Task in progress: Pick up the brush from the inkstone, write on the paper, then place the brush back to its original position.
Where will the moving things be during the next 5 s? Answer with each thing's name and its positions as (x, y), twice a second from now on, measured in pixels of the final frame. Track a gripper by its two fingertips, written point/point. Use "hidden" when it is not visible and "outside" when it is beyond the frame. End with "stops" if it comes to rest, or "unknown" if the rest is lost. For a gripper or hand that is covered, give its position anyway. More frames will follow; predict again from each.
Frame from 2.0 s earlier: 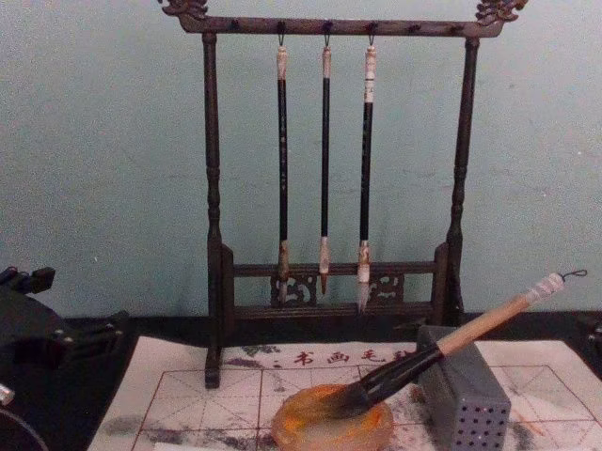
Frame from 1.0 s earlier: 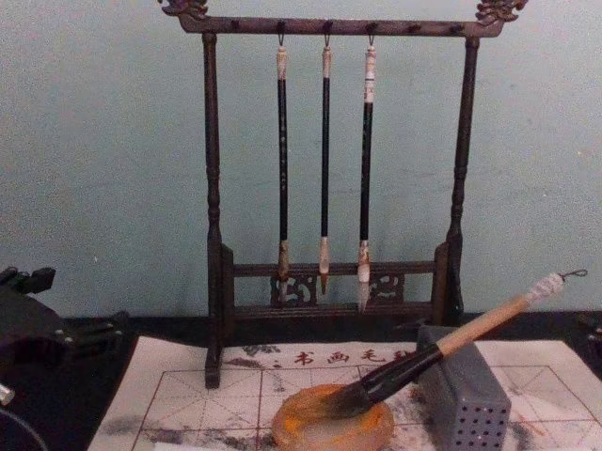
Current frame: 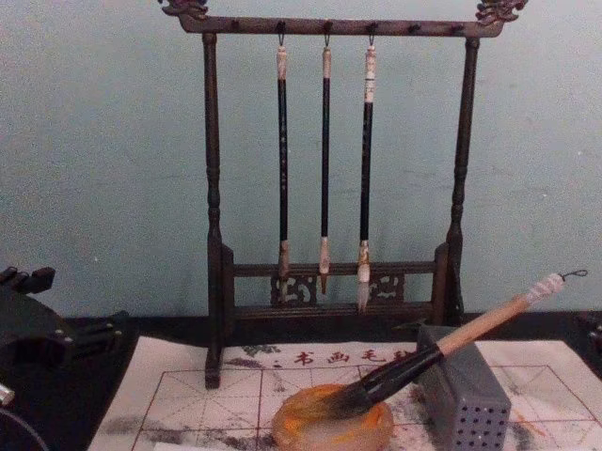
robot's right gripper: (585, 318)/outside (588, 310)/outside (558, 302)/outside (543, 284)/(582, 319) (521, 273)/(552, 315) (505, 264)/(530, 310) (498, 260)/(521, 309) (496, 260)/(517, 309) (500, 266)/(521, 316) stops

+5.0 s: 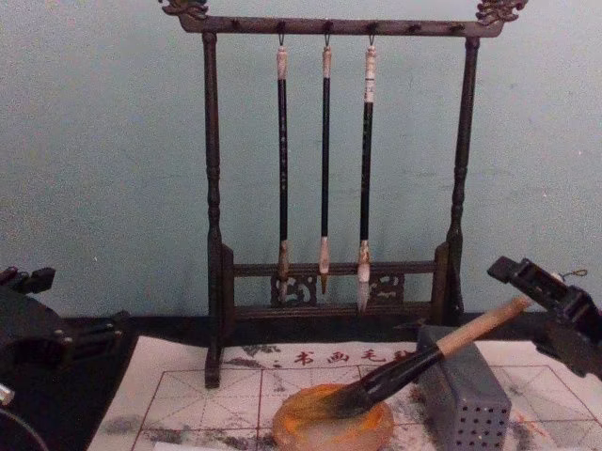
large calligraphy brush with wooden handle: (423, 360) (423, 360) (423, 359) (423, 357) (424, 354) (426, 336) (428, 318) (431, 318) (434, 331) (437, 343) (429, 349)
robot's right gripper: (501, 266)/(522, 316) (501, 268)/(520, 314) (505, 279)/(515, 303) (511, 288)/(515, 298) (511, 288)/(515, 298) (521, 268)/(524, 279) (524, 256)/(526, 267) (528, 225)/(530, 237) (546, 207)/(547, 218) (526, 226)/(528, 234) (490, 237)/(494, 241)

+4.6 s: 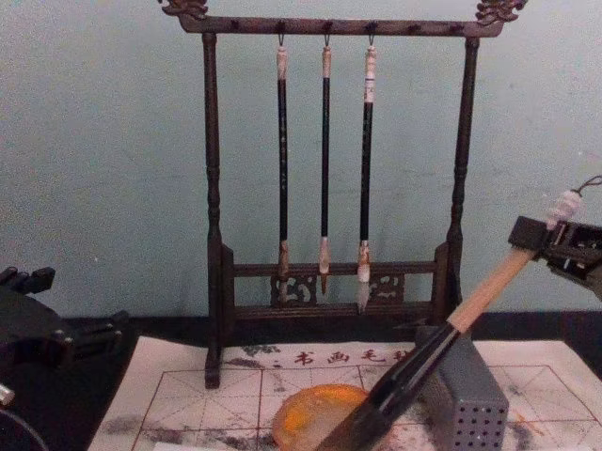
large calligraphy brush with wooden handle: (437, 346) (427, 350) (417, 354) (409, 360) (411, 368) (418, 369) (429, 367) (437, 358) (443, 346) (439, 327) (431, 306)
robot's right gripper: (518, 229)/(521, 236) (485, 239)/(489, 242) (467, 239)/(471, 242) (458, 248)/(463, 250) (457, 258)/(461, 259) (460, 261)/(465, 262) (474, 259)/(479, 260) (484, 255)/(490, 256) (492, 237)/(497, 238) (497, 217)/(502, 219) (494, 205)/(500, 211)

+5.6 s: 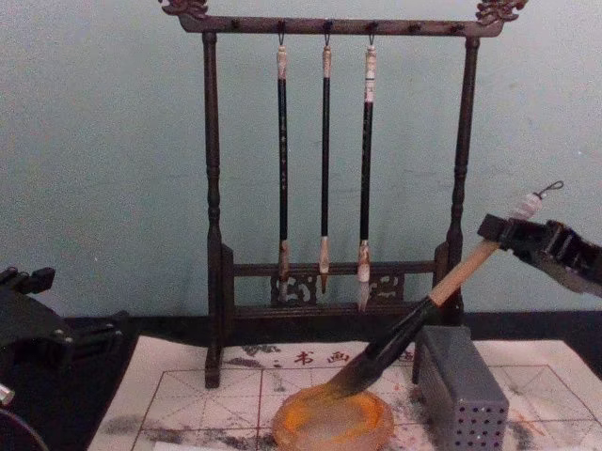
large calligraphy brush with wooden handle: (421, 311) (418, 324) (417, 333) (417, 341) (418, 348) (420, 353) (420, 357) stops
robot's right gripper: (490, 224)/(497, 230) (485, 238)/(491, 245) (482, 253)/(489, 260) (486, 266)/(492, 274) (490, 277)/(496, 285) (495, 286)/(501, 294) (499, 293)/(505, 301) (498, 292)/(505, 300) (498, 292)/(504, 300) (487, 283)/(508, 308) (483, 274)/(516, 315)

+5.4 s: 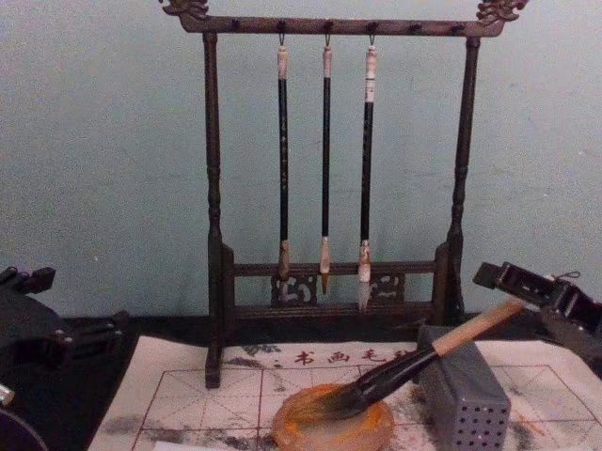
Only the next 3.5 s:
robot's right gripper: (485, 272)/(519, 311) (515, 295)/(557, 317) (539, 360)/(590, 341) (545, 364)/(598, 342) stops

